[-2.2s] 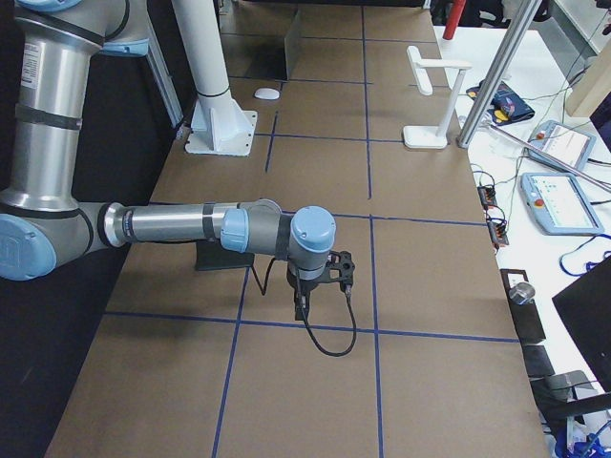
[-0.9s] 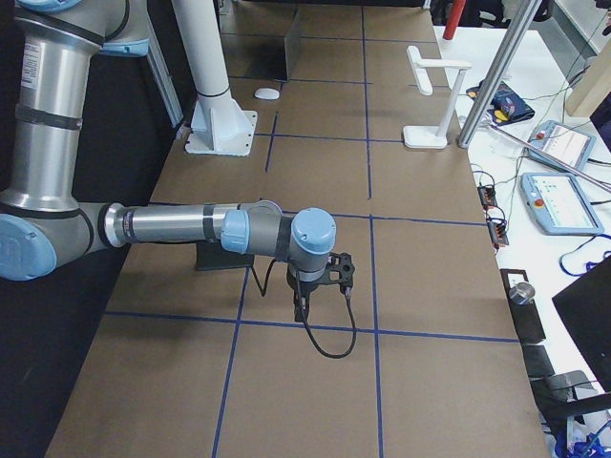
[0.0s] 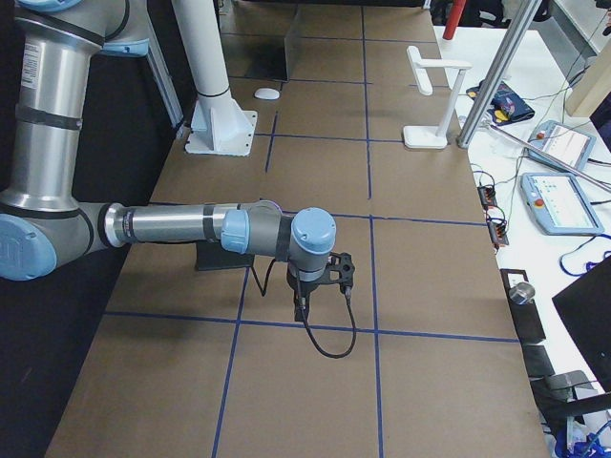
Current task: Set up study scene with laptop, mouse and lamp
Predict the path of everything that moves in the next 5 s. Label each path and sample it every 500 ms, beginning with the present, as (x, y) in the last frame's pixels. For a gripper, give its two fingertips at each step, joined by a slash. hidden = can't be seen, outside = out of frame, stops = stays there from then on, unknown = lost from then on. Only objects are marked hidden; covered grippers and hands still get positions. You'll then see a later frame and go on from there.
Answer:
robot's left gripper: outside outside outside outside outside outside/(315, 2) outside/(310, 5) (292, 2)/(307, 8) (285, 14)/(302, 20) (283, 18)/(299, 24) (282, 20)/(297, 25)

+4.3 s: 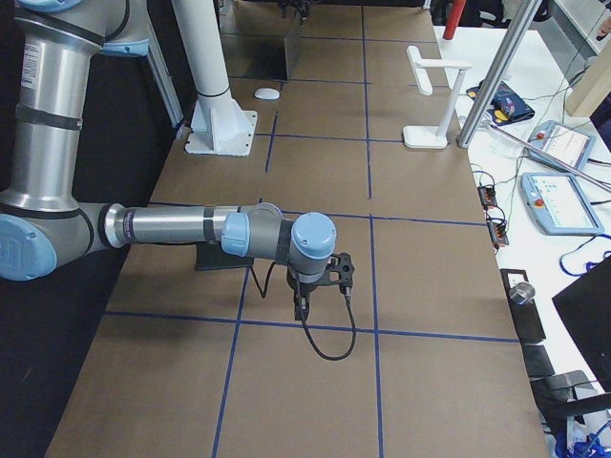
grey open laptop: (277, 52) (277, 52) (277, 52) (276, 51) (275, 51) (288, 54) (316, 61) (341, 69) (344, 91) (346, 105) (348, 114)
robot's left gripper: (284, 17)/(300, 23) (282, 19)/(298, 25) (282, 20)/(297, 25) (287, 24)/(289, 25) (289, 24)/(290, 24) (298, 16)/(299, 16) (327, 16)/(328, 16) (357, 28)/(358, 28) (362, 47)/(363, 47) (364, 62)/(365, 62) (365, 75)/(368, 74)

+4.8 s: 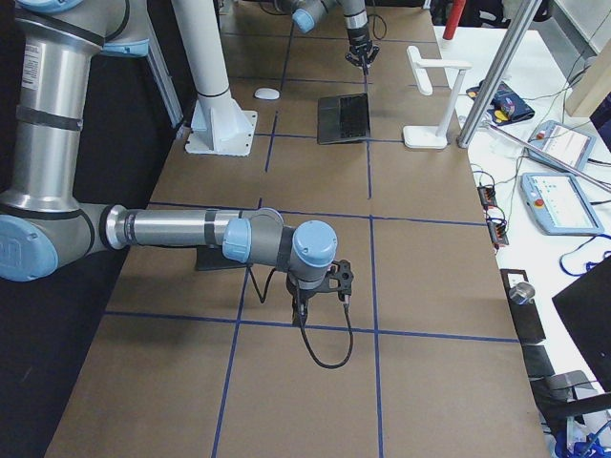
robot's left gripper: (366, 72)/(367, 72) (358, 75)/(372, 72) (337, 60)/(358, 59) (328, 51)/(347, 51) (322, 47)/(338, 49) (318, 42)/(332, 46) stops
robot's right gripper: (298, 284)/(297, 317) (299, 283)/(298, 317) (303, 266)/(304, 299) (305, 248)/(305, 279) (297, 236)/(294, 263) (278, 237)/(275, 262) (263, 243)/(259, 266) (251, 251)/(247, 272) (247, 253)/(244, 272) (246, 260)/(245, 264) (254, 243)/(254, 243)

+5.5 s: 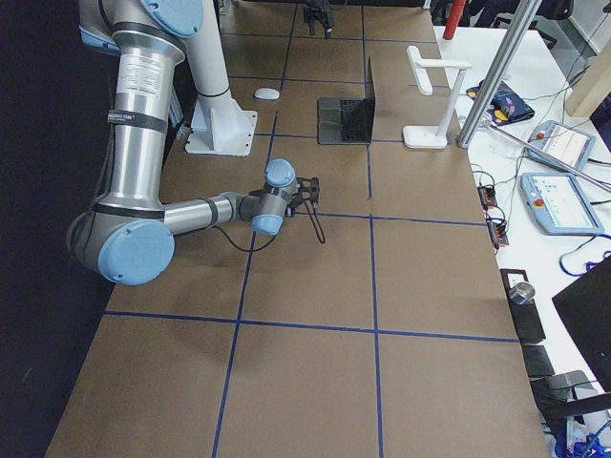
robot's left gripper: (313, 35)/(327, 38) (312, 33)/(326, 36) (312, 33)/(326, 36) (308, 36)/(320, 42) (288, 49)/(292, 60) (275, 64)/(270, 75) (273, 77)/(267, 88) (273, 83)/(268, 94) (271, 84)/(267, 95) stops
robot's right gripper: (296, 205)/(296, 205) (339, 185)/(339, 185) (356, 175)/(356, 175) (362, 166)/(357, 177) (367, 162)/(358, 184) (353, 183)/(344, 207) (348, 185)/(339, 210) (347, 184)/(338, 209) stops

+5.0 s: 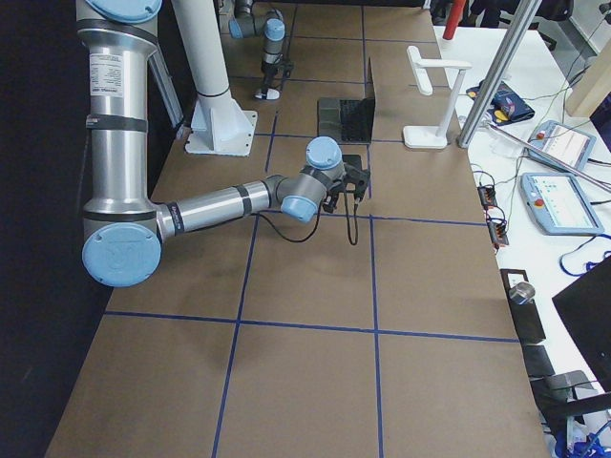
white computer mouse: (267, 94) (267, 92) (270, 96) (280, 110) (294, 125) (322, 144) (346, 161) stops
robot's left gripper: (268, 87)/(264, 98) (267, 91)/(264, 98) (270, 91)/(267, 97) (281, 105)/(276, 110) (293, 123)/(288, 129) (318, 149)/(314, 156) (348, 161)/(347, 169) (351, 158)/(350, 167) (345, 156)/(344, 166) stops

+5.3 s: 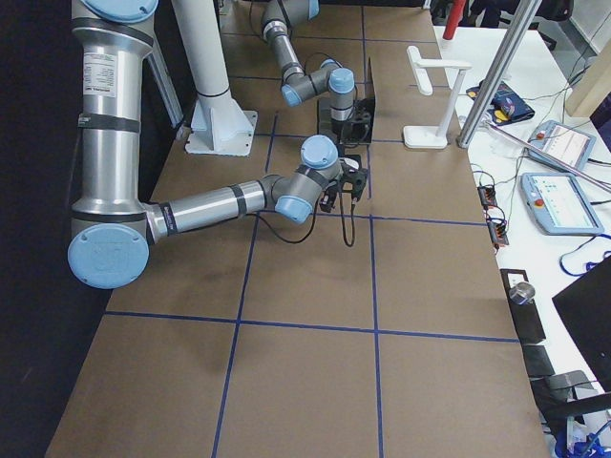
robot's left gripper: (343, 148)/(342, 162) (340, 144)/(339, 158) (327, 119)/(326, 131) (323, 84)/(319, 94) (328, 44)/(321, 54) (343, 4)/(334, 14) outside outside outside outside outside
robot's right gripper: (342, 180)/(333, 206) (343, 180)/(334, 206) (344, 187)/(334, 213) (341, 209)/(334, 238) (325, 242)/(322, 273) (305, 276)/(307, 308) (299, 285)/(302, 318) stops

